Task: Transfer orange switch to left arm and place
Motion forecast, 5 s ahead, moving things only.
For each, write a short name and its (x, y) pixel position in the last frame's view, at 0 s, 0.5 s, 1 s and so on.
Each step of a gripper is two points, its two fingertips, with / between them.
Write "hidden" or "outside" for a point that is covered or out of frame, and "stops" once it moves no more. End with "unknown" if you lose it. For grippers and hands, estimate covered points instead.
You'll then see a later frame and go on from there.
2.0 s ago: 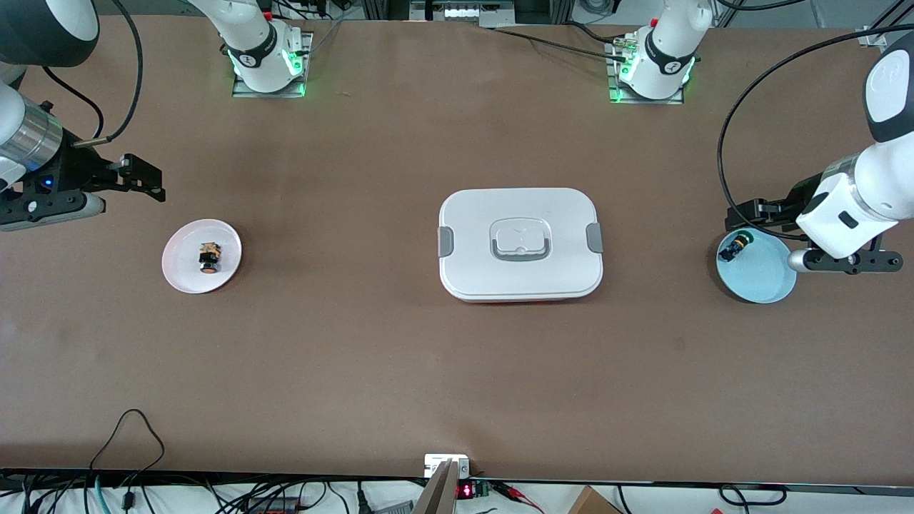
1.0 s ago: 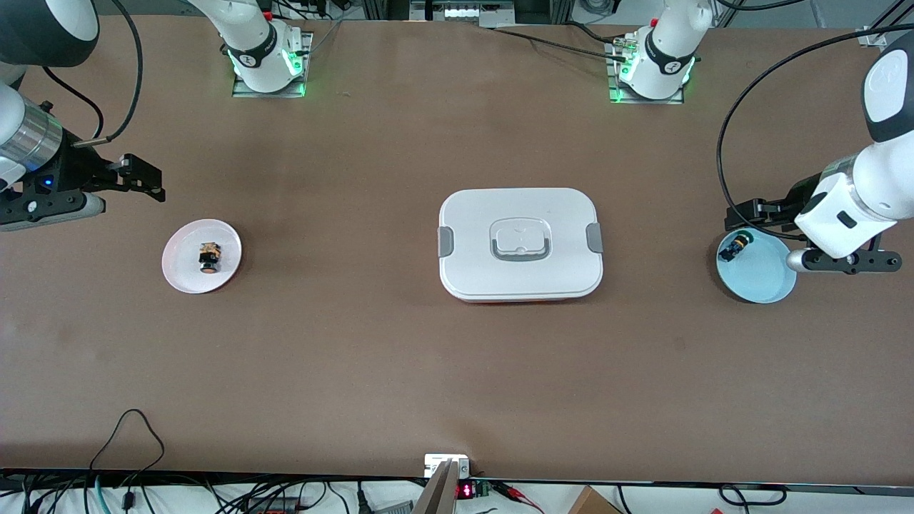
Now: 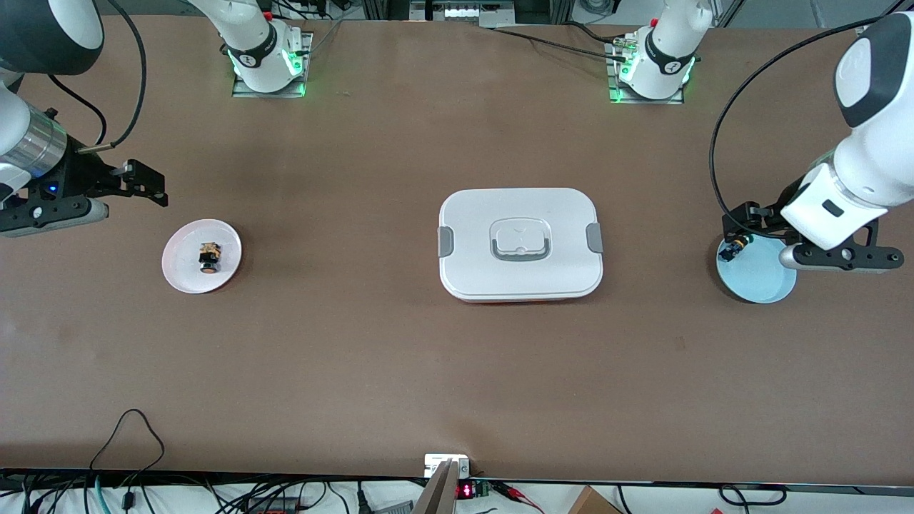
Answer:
robot's left gripper: (727, 237)/(783, 239) (722, 211)/(776, 213) (720, 207)/(774, 210) stops
robot's right gripper: (108, 213)/(162, 203) (125, 221)/(177, 206) (146, 219)/(184, 187) (170, 250)/(191, 212) (189, 253)/(199, 216) (198, 263)/(202, 228) (200, 269)/(205, 235) (203, 271)/(207, 238) (198, 274)/(203, 241) (203, 275)/(207, 242) (207, 277)/(211, 244)

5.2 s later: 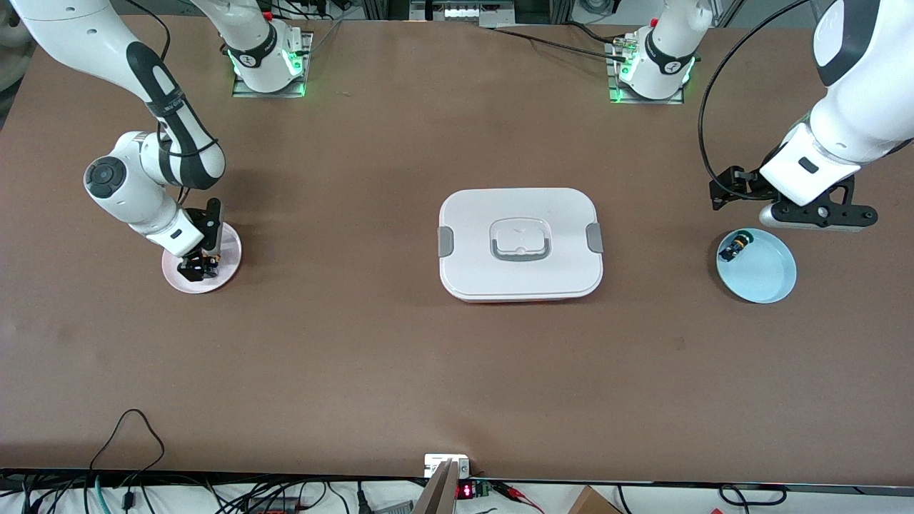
orange and black switch: (210, 263) (208, 264) (207, 264) (200, 268) (216, 258) (275, 234) (356, 204) (437, 174) (519, 144) (535, 146) (539, 145)
robot's left gripper: (716, 205)/(770, 209) (716, 205)/(770, 208) (716, 205)/(770, 208) (716, 205)/(770, 208) (716, 205)/(770, 208) (716, 205)/(770, 208) (716, 205)/(770, 208) (699, 191)/(755, 198) (642, 134)/(694, 150) (612, 85)/(646, 116) (580, 135)/(595, 153)
robot's right gripper: (207, 277)/(211, 244) (207, 278)/(212, 245) (208, 277)/(211, 252) (201, 281)/(203, 255) (222, 269)/(221, 240) (281, 251)/(279, 219) (366, 229)/(362, 193) (463, 201)/(464, 160) (524, 167)/(528, 121) (540, 167)/(546, 122) (543, 166)/(549, 121)

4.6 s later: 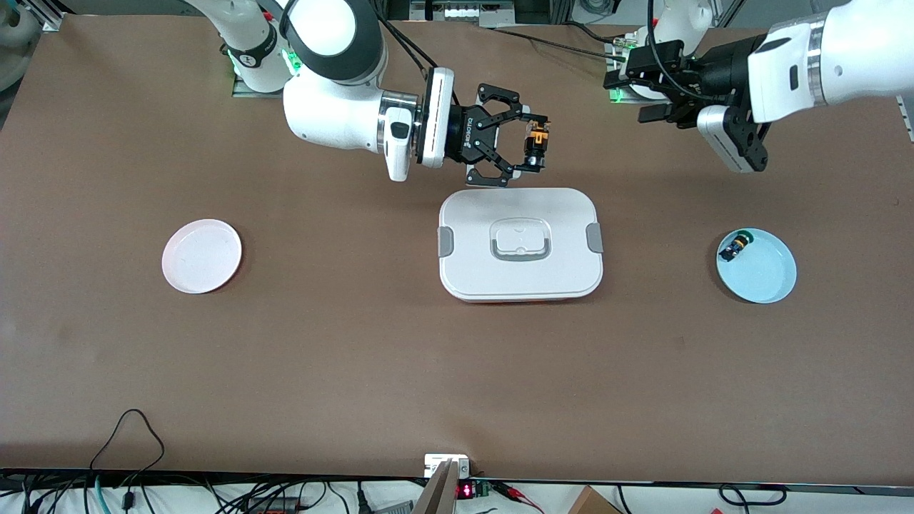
orange and black switch: (537, 147) (540, 144) (539, 145) (538, 146) (538, 146) (539, 146) (541, 147) (563, 160) (617, 202) (647, 231) (692, 250)
robot's left gripper: (606, 82)/(637, 115) (573, 142)/(586, 157) (560, 144)/(565, 151) (534, 133)/(542, 141) (525, 130)/(529, 135) (525, 130)/(529, 135) (526, 132)/(531, 136) (544, 145)/(555, 153) (607, 186)/(624, 197) (654, 215)/(669, 230) (710, 236)/(721, 253)
robot's right gripper: (539, 169)/(546, 124) (543, 165)/(550, 121) (542, 168)/(549, 124) (542, 168)/(549, 123) (542, 167)/(550, 123) (543, 167)/(550, 123) (531, 182)/(544, 123) (517, 192)/(528, 131) (465, 204)/(468, 136) (354, 213)/(345, 147) (231, 204)/(220, 140)

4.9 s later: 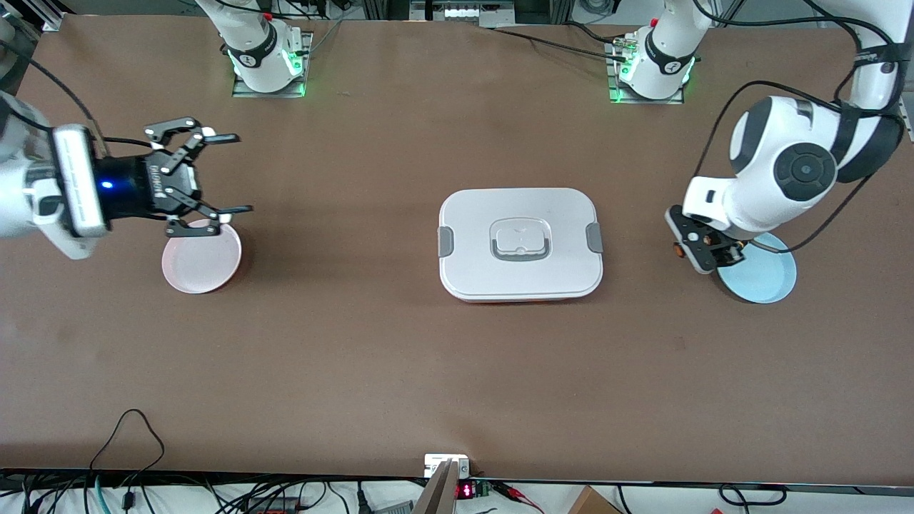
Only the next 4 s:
orange and black switch: (683, 248) (727, 258) (756, 266) stops
robot's left gripper: (692, 234)/(702, 251) (760, 251)/(768, 268) (761, 257)/(768, 273) (761, 252)/(773, 282) (783, 222)/(804, 261) (768, 208)/(812, 234) (775, 199)/(834, 207) (779, 199)/(838, 198) (767, 197)/(825, 197)
robot's right gripper: (253, 207)/(242, 143) (165, 184)/(155, 121) (121, 148)/(117, 85) (49, 123)/(66, 60) (32, 108)/(82, 63) (34, 168)/(94, 139) (65, 199)/(121, 177) (79, 188)/(137, 176) (78, 178)/(136, 168)

